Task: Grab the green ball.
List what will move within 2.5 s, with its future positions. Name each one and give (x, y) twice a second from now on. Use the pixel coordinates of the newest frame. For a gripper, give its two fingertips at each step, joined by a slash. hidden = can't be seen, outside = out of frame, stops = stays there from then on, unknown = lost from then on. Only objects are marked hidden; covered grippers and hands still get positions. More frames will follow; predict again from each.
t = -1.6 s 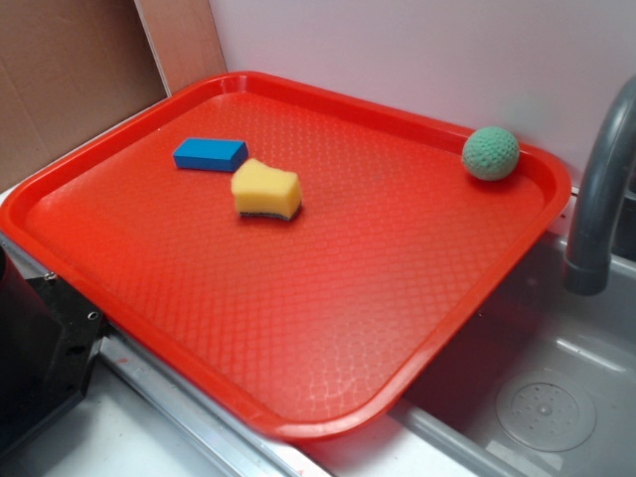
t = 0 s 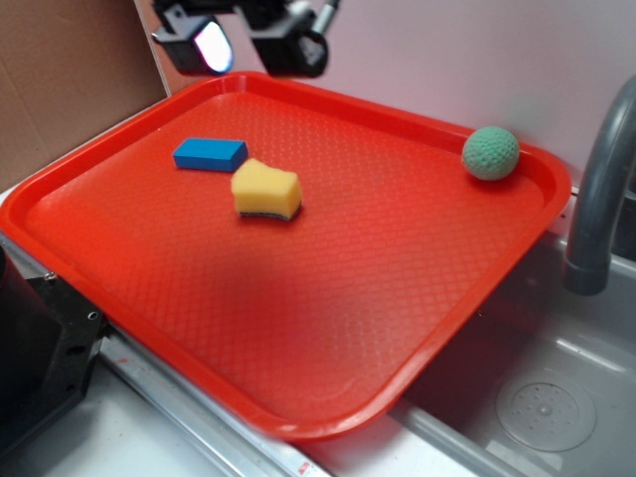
green crocheted ball: (490, 153) (489, 154) (487, 155) (455, 141) (401, 117) (359, 97)
robot's right gripper: (224, 75)/(299, 73) (384, 125)/(462, 129) (452, 155)/(522, 171) (475, 171)/(519, 183) (467, 168)/(498, 176) (337, 96)/(363, 102)

